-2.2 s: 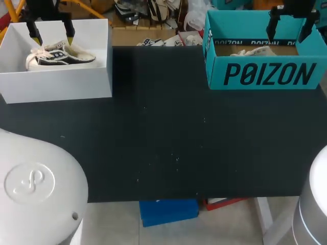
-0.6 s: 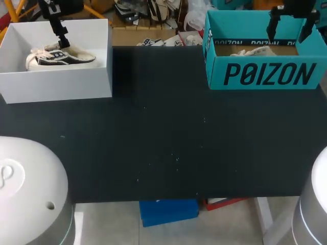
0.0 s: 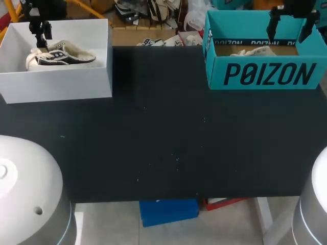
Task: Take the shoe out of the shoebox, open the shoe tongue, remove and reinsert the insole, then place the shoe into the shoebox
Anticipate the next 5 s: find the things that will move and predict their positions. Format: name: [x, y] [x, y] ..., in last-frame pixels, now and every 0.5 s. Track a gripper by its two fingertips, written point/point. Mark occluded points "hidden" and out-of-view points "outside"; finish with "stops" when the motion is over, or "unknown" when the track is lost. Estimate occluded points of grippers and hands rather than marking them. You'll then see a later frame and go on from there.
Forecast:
black and white canvas sneaker: [62, 59] [62, 59] [62, 59] [62, 58] [61, 57] [63, 42] [73, 25] [108, 39] [137, 71] [143, 103] [146, 114]
robot's left gripper: [49, 38]/[47, 50] [52, 44]/[50, 52] [59, 52]/[58, 58] [63, 63]/[62, 69] [63, 63]/[62, 63] [60, 46]/[59, 47] [72, 27]/[72, 27] [118, 31]/[118, 32] [141, 73]/[141, 73] [149, 107]/[149, 108] [152, 119]/[152, 122]

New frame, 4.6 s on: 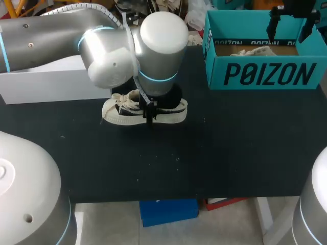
black and white canvas sneaker: [145, 109] [147, 115] [148, 120] stops
robot's left gripper: [149, 112]/[149, 113] [153, 115]/[152, 122] [147, 78]/[145, 100] [128, 71]/[119, 94] [121, 72]/[112, 96] stops
robot's right gripper: [271, 40]/[297, 39] [271, 40]/[297, 39] [271, 40]/[297, 39] [271, 40]/[297, 39] [271, 40]/[297, 39] [258, 62]/[281, 56] [264, 69]/[281, 56] [256, 90]/[266, 71] [245, 106]/[251, 83] [245, 110]/[249, 86] [229, 117]/[232, 95]

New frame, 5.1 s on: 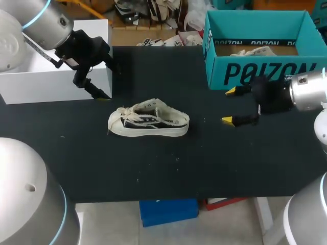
robot's left gripper: [120, 72]/[112, 96] [120, 72]/[112, 96] [120, 72]/[112, 96] [120, 72]/[112, 96] [120, 72]/[112, 96] [120, 72]/[112, 96] [118, 73]/[116, 95] [119, 72]/[122, 92] [119, 75]/[133, 90] [119, 79]/[142, 88] [126, 88]/[152, 94]
robot's right gripper: [224, 118]/[227, 96] [206, 124]/[208, 102] [191, 129]/[194, 108] [181, 130]/[183, 111] [176, 133]/[178, 114] [175, 133]/[176, 116] stops

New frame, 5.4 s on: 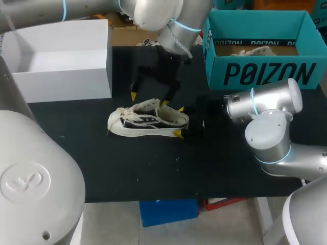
robot's left gripper: [135, 96]/[159, 102] [138, 98]/[161, 106] [142, 105]/[164, 115] [142, 106]/[157, 114] [149, 109]/[150, 109] [143, 99]/[144, 99] [136, 98]/[136, 98] [127, 102]/[128, 102] [115, 107]/[124, 108] [101, 109]/[126, 111] [99, 110]/[123, 112]

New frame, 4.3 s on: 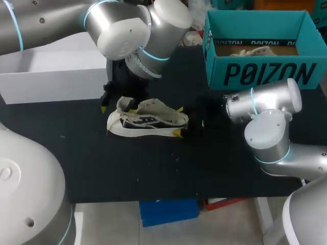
robot's left gripper: [105, 108]/[125, 110] [99, 110]/[123, 112] [102, 103]/[126, 106] [122, 85]/[140, 92] [141, 86]/[141, 86] [144, 86]/[144, 86] [144, 86]/[144, 86] [151, 96]/[151, 96] [153, 102]/[153, 102] [156, 109]/[156, 109] [157, 121]/[157, 121]

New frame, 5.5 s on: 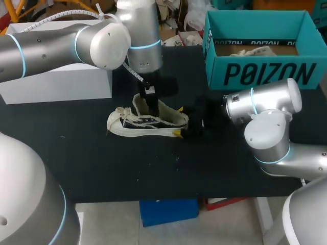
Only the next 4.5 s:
robot's left gripper: [159, 121]/[159, 121] [157, 124]/[157, 124] [157, 128]/[157, 128] [158, 124]/[158, 128] [157, 125]/[158, 130] [151, 125]/[152, 132] [146, 124]/[148, 131] [146, 122]/[148, 129] [145, 120]/[147, 127] [148, 125]/[148, 126]

